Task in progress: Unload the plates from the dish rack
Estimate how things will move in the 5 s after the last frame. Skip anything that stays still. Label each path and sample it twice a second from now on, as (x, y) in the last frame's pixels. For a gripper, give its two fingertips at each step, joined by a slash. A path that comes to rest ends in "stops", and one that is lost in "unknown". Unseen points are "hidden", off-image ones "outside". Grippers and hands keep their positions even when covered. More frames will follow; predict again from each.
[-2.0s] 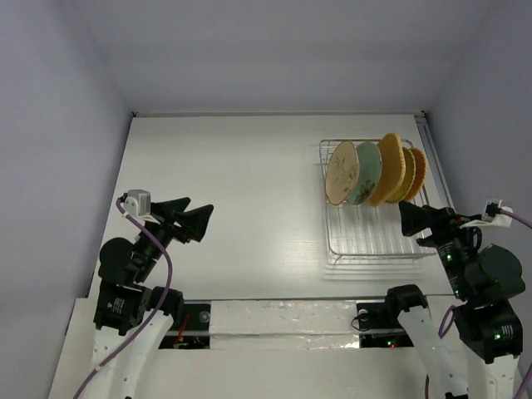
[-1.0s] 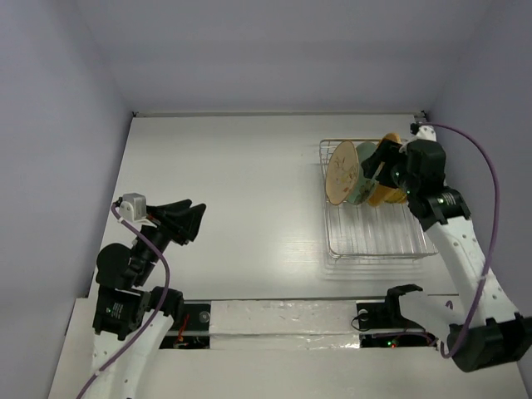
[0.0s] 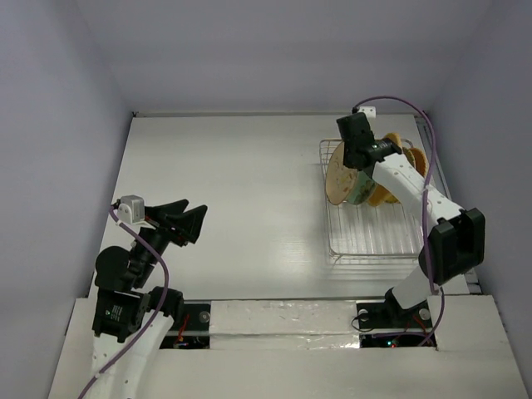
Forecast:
beige plate with bird pattern: (342, 172) (347, 165) (320, 137) (237, 175) (207, 180) (203, 185) stops
green plate with flower: (362, 173) (362, 173) (362, 173) (362, 173) (362, 173) (362, 173) (362, 173) (362, 173) (363, 172) (355, 160) (293, 146)
right gripper: (345, 165)/(356, 168) (343, 156)/(347, 158) (340, 136)/(342, 141) (258, 168)/(259, 171) (224, 176)/(227, 178) (218, 180)/(234, 183) (356, 173)/(369, 182) (366, 181)/(376, 188) (367, 178)/(373, 182) (360, 166)/(364, 169) (310, 150)/(313, 155)

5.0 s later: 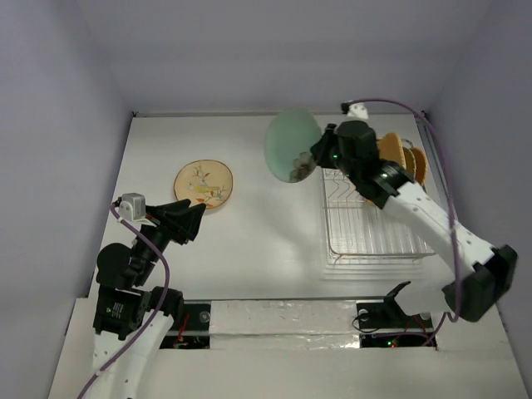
green plate with flower: (293, 145) (218, 171) (207, 180) stops
square orange wicker plate: (384, 170) (384, 170) (384, 170) (384, 170) (384, 170) (384, 170) (384, 170) (385, 165) (392, 152) (344, 153) (282, 194)
right gripper: (310, 150)/(313, 155) (235, 171)/(238, 174) (224, 183)/(226, 185) (233, 184)/(235, 187) (245, 184)/(247, 188) (358, 179)/(364, 186) (380, 179)/(390, 188) (383, 178)/(388, 183) (393, 170)/(397, 173) (358, 164)/(362, 168) (303, 187)/(306, 190)

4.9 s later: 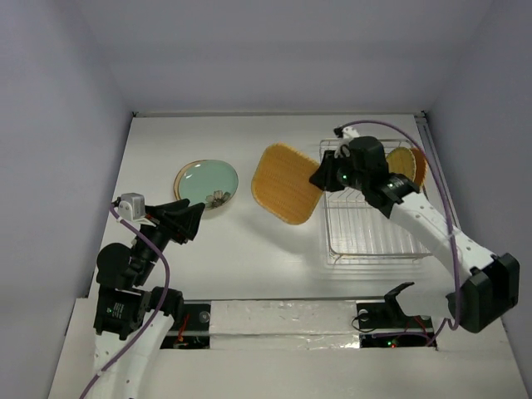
square orange wicker plate: (288, 184) (268, 220) (259, 238) stops
round yellow-green woven plate: (397, 175) (397, 175) (397, 175) (397, 175) (397, 175) (397, 175) (399, 174) (395, 168) (381, 164) (344, 163) (306, 161)
round orange wicker plate: (410, 175) (410, 175) (410, 175) (410, 175) (410, 175) (410, 175) (408, 177) (403, 175) (397, 174) (395, 178) (393, 182)
wire dish rack: (376, 199) (376, 199) (376, 199) (376, 199) (376, 199) (376, 199) (372, 194) (366, 197) (363, 202) (365, 206) (366, 210)
right gripper: (309, 179)/(312, 182) (287, 208)/(290, 210) (279, 223)/(288, 222) (296, 201)/(308, 207) (389, 178)/(397, 186) (391, 179)/(401, 188) (394, 182)/(400, 187) (394, 180)/(398, 183) (387, 177)/(390, 180) (355, 173)/(358, 176) (324, 169)/(327, 172)

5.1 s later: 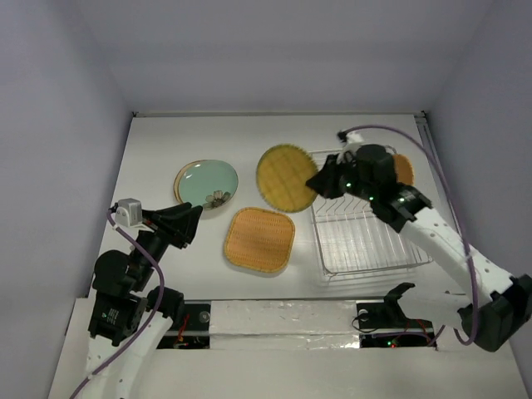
round yellow-green woven plate: (288, 178) (267, 217) (260, 238) stops
round orange wicker plate: (393, 182) (393, 182) (393, 182) (393, 182) (393, 182) (394, 181) (398, 174) (404, 163) (386, 129) (278, 223) (255, 233)
wire dish rack: (366, 210) (366, 210) (366, 210) (366, 210) (366, 210) (366, 209) (368, 204) (372, 201) stops
right gripper: (306, 183)/(308, 185) (283, 216)/(286, 218) (271, 233)/(285, 232) (300, 217)/(319, 218) (365, 190)/(378, 196) (395, 176)/(403, 183) (396, 166)/(401, 170) (396, 160)/(401, 162) (390, 142)/(393, 145) (296, 207)/(298, 210) (272, 216)/(274, 219)

